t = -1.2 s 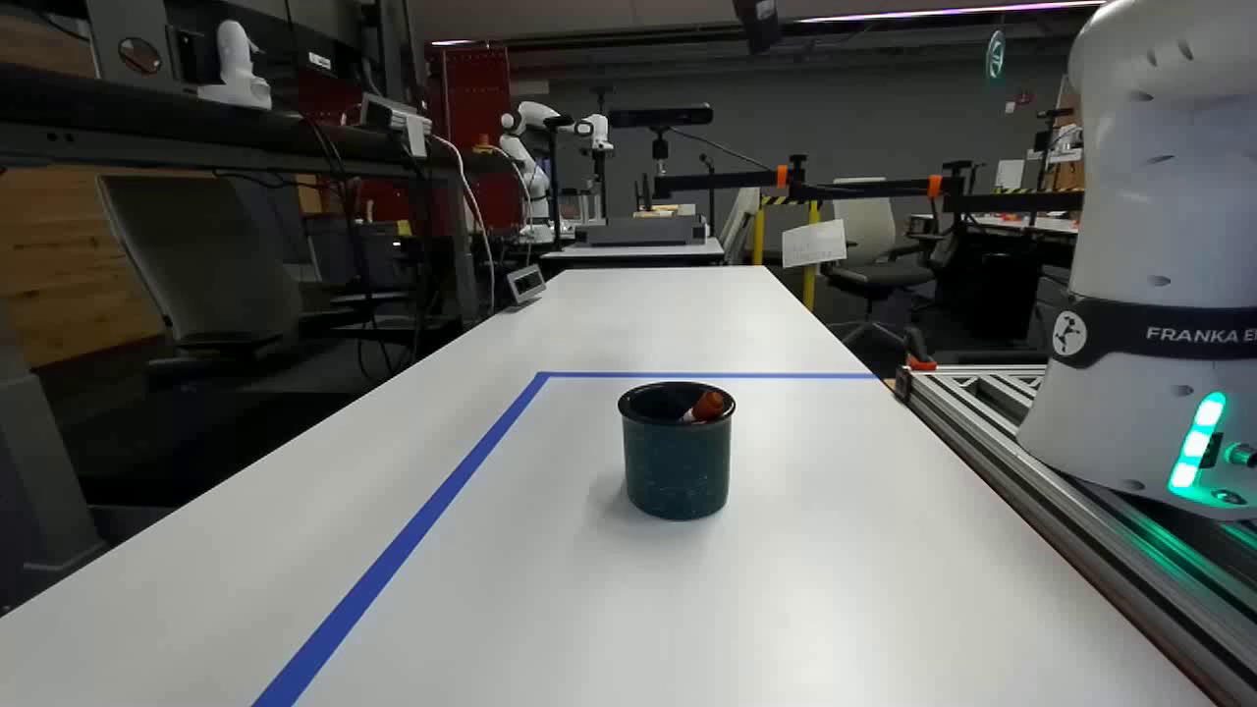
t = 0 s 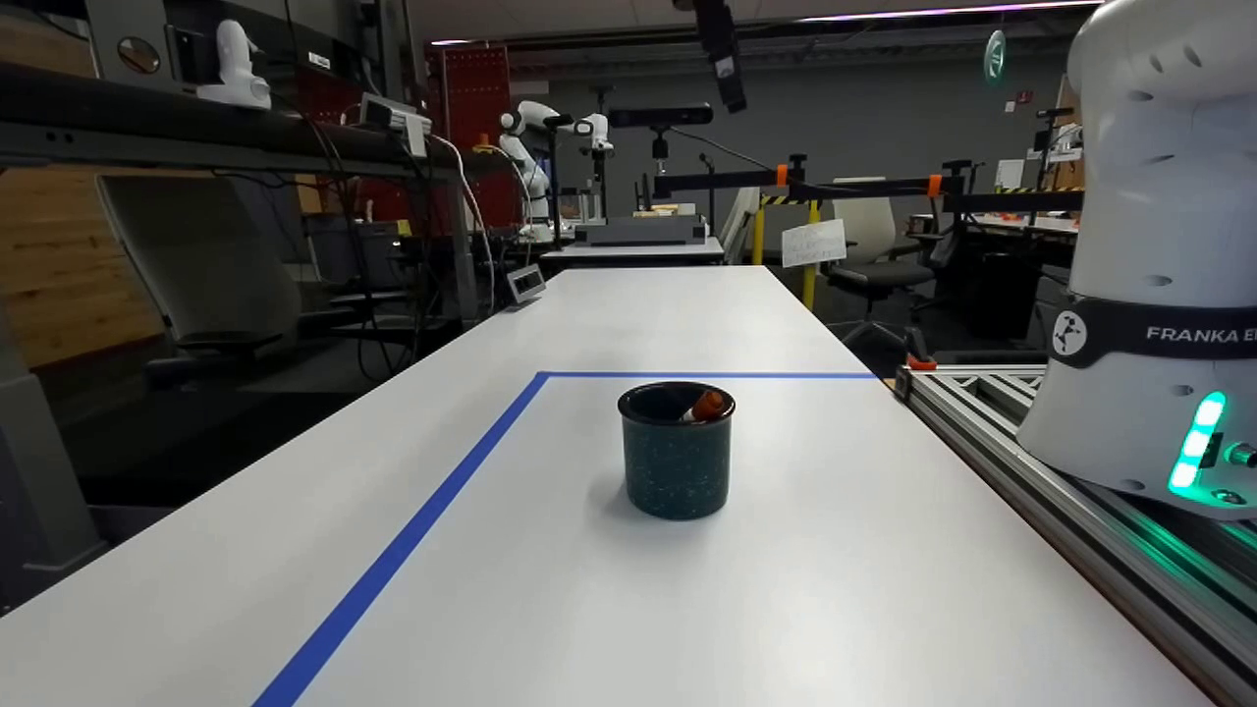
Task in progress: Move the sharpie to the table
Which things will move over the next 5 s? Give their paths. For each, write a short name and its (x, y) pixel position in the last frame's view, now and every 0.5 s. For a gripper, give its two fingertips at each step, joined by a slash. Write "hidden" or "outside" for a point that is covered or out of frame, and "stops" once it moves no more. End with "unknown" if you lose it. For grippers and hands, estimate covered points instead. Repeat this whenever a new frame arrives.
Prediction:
gripper: (739, 111)/(735, 104) (708, 214)/(676, 212) (690, 253)/(638, 243) (691, 270)/(637, 256) (695, 303)/(635, 283) (703, 340)/(643, 330) (690, 375)/(647, 374) (687, 381)/(661, 381) (699, 377)/(674, 380) (703, 397)/(684, 405) (695, 416)/(677, 426)

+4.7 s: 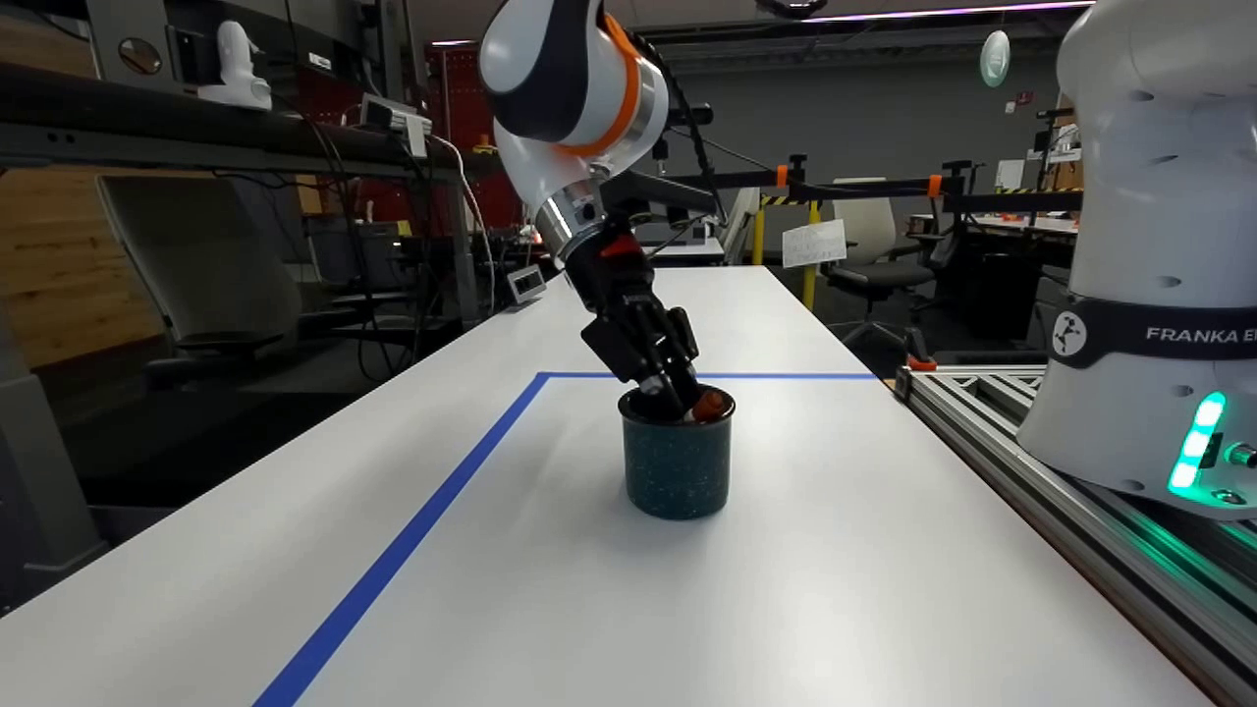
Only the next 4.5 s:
orange-capped sharpie marker: (676, 440) (674, 439) (660, 403) (617, 324) (595, 300) (637, 339) (670, 382) (685, 414) (689, 423) (696, 420)
dark green speckled mug: (678, 450) (674, 451) (660, 453) (640, 456) stops
gripper: (699, 405)/(679, 414) (697, 423)/(681, 431) (686, 409)/(675, 413) (633, 311)/(619, 307) (602, 299)/(591, 299) (656, 344)/(646, 347) (683, 385)/(674, 389) (693, 403)/(678, 410) (667, 344)/(636, 348) (639, 282)/(625, 284)

